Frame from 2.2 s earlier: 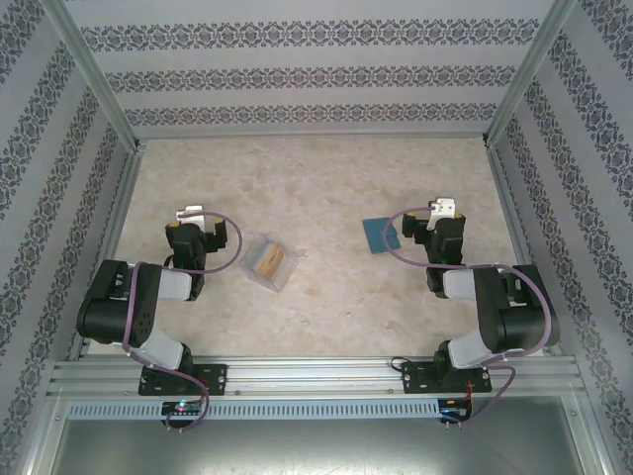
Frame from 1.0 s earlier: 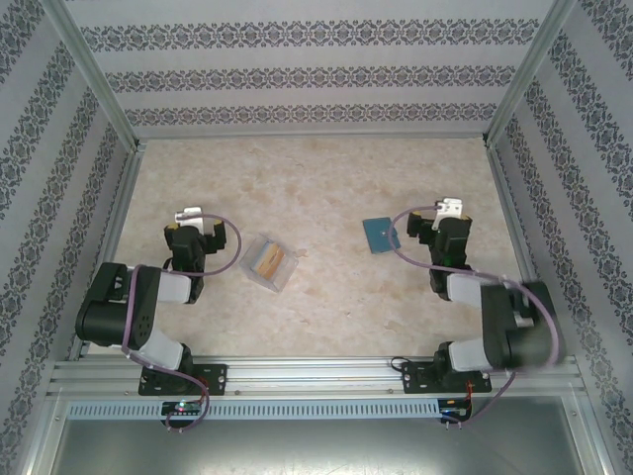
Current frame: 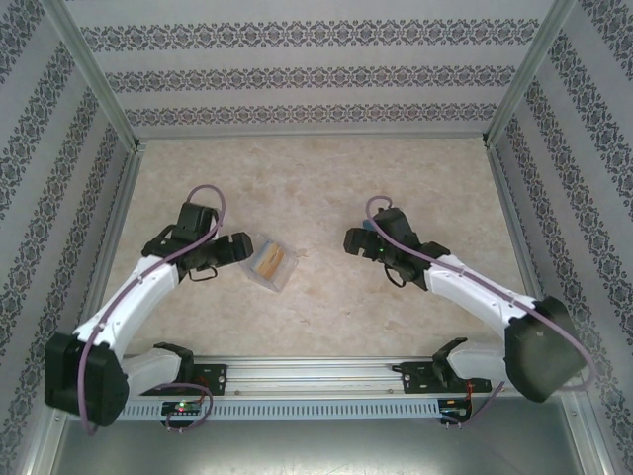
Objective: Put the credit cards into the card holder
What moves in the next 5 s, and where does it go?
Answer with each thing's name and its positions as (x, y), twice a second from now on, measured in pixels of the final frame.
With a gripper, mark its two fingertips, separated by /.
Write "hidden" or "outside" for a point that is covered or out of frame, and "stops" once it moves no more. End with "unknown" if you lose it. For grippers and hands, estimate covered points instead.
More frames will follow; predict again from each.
clear plastic card box: (269, 262) (269, 262) (268, 257) (270, 253) (273, 251) (274, 245) (281, 236) (287, 227) stops
teal card holder: (381, 235) (381, 235) (381, 235) (381, 235) (381, 235) (380, 235) (377, 235) (374, 235) (361, 242) (336, 277) (331, 280)
robot's left gripper: (219, 256)/(248, 248) (224, 256)/(245, 255) (241, 260)/(250, 260) (248, 259)/(249, 259) (252, 259)/(253, 259) (254, 244)/(255, 244) (266, 229)/(268, 229) (259, 221)/(273, 220) (245, 243)/(263, 242) (264, 271)/(280, 269) (284, 283)/(298, 281)
robot's right gripper: (353, 238)/(385, 245) (348, 241)/(381, 247) (358, 238)/(391, 245) (364, 238)/(397, 246) (372, 238)/(404, 247) (379, 231)/(413, 235) (367, 237)/(399, 237) (361, 245)/(389, 243) (352, 248)/(376, 243) (323, 291)/(352, 283) (338, 277)/(358, 275)

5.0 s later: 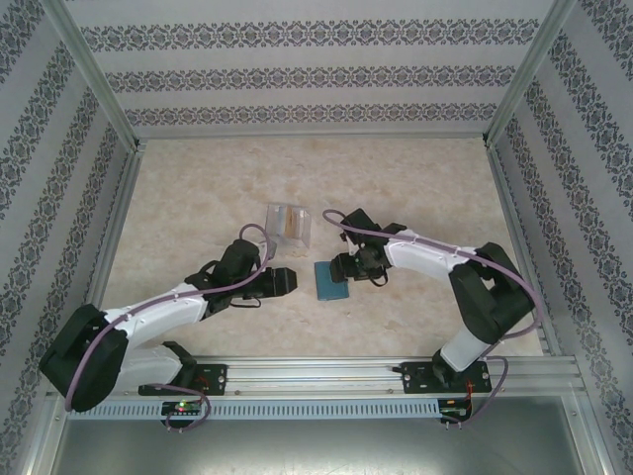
teal card holder: (331, 280) (323, 283) (317, 277) (314, 262) (312, 259) (312, 259) (307, 259) stops
robot's left gripper: (283, 283)/(297, 281) (295, 284)/(304, 283) (300, 277)/(309, 277) (297, 268)/(308, 268) (298, 266)/(306, 266) (301, 263)/(301, 263) (295, 262)/(295, 262) (299, 263)/(299, 263) (296, 264)/(296, 263) (294, 260)/(294, 260) (299, 266)/(299, 266)
robot's right gripper: (338, 277)/(358, 275) (334, 280)/(344, 280) (333, 276)/(334, 276) (330, 259)/(330, 259) (327, 259)/(327, 259) (319, 258)/(332, 261) (317, 264)/(330, 262) (302, 254)/(316, 254) (306, 257)/(315, 256) (317, 256)/(317, 256) (348, 261)/(348, 261)

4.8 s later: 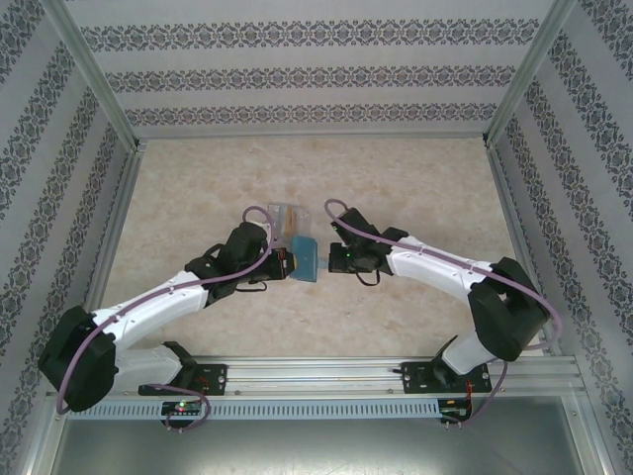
teal card holder: (305, 259) (306, 267) (307, 275) (307, 281) (309, 283) (321, 280) (328, 280) (333, 281) stops
robot's left gripper: (294, 262)/(294, 262) (300, 282)/(309, 281) (290, 279)/(304, 279) (275, 274)/(291, 273) (275, 281)/(294, 279) (283, 284)/(303, 282) (287, 280)/(312, 278) (288, 278)/(314, 276) (290, 279)/(315, 277) (290, 277)/(317, 275) (288, 273)/(314, 271)
robot's right gripper: (336, 262)/(336, 262) (358, 273)/(358, 273) (342, 266)/(342, 266) (314, 260)/(314, 260) (339, 267)/(339, 267) (364, 269)/(364, 269) (371, 274)/(372, 274) (369, 274)/(377, 276) (346, 258)/(363, 258) (328, 269)/(347, 272) (325, 276)/(342, 278)

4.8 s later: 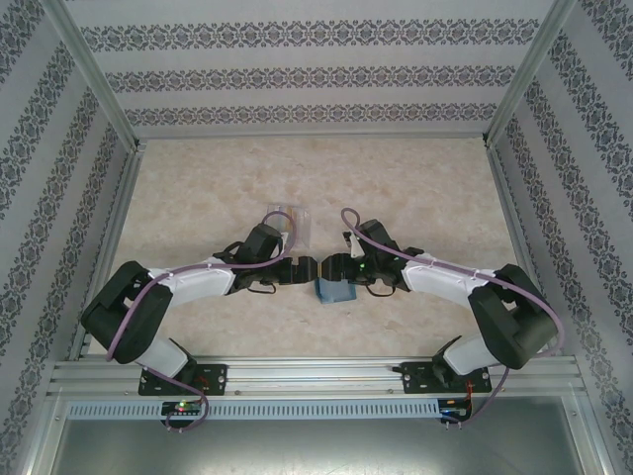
robot's left gripper: (289, 275)/(316, 272) (289, 273)/(312, 270) (296, 270)/(317, 268) (305, 269)/(314, 268) stops

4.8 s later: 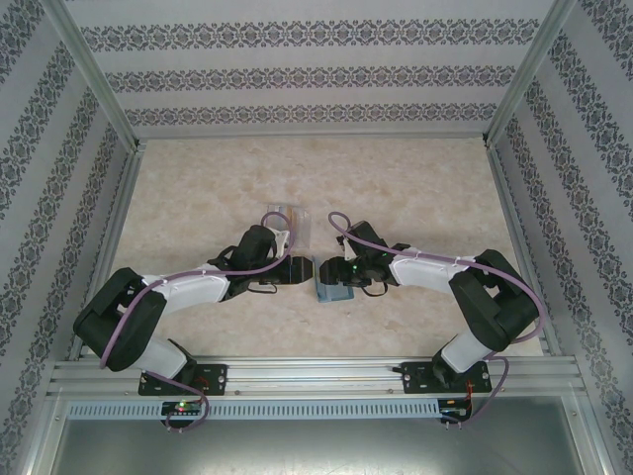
robot's right gripper: (324, 277)/(340, 279) (322, 277)/(340, 278) (322, 277)/(340, 278) (322, 277)/(340, 278) (331, 275)/(350, 277) (333, 273)/(354, 274) (319, 287)/(350, 282) (313, 285)/(344, 279) (330, 280)/(362, 279) (327, 275)/(357, 274) (308, 286)/(338, 282)

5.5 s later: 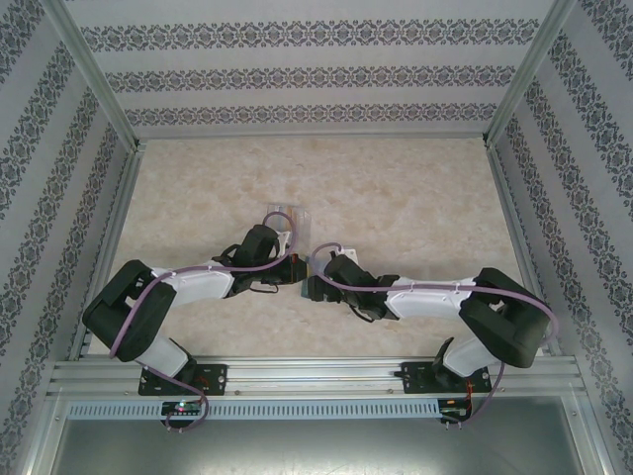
teal card holder: (329, 280) (329, 280) (329, 280) (327, 280) (323, 281) (321, 281) stops
robot's left gripper: (308, 272)/(308, 272) (307, 271)/(308, 271) (307, 271)/(307, 271) (291, 275)/(305, 274) (264, 264)/(288, 261) (235, 263)/(260, 256) (234, 264)/(261, 258) (233, 260)/(262, 254) (236, 260)/(266, 252) (239, 252)/(269, 244) (244, 241)/(274, 234)
robot's right gripper: (315, 283)/(346, 281) (339, 273)/(370, 276) (321, 276)/(338, 277) (315, 280)/(331, 280) (306, 284)/(331, 280) (300, 285)/(332, 275) (302, 285)/(335, 275) (304, 279)/(337, 268) (311, 271)/(343, 263) (309, 284)/(341, 273) (306, 276)/(339, 266)

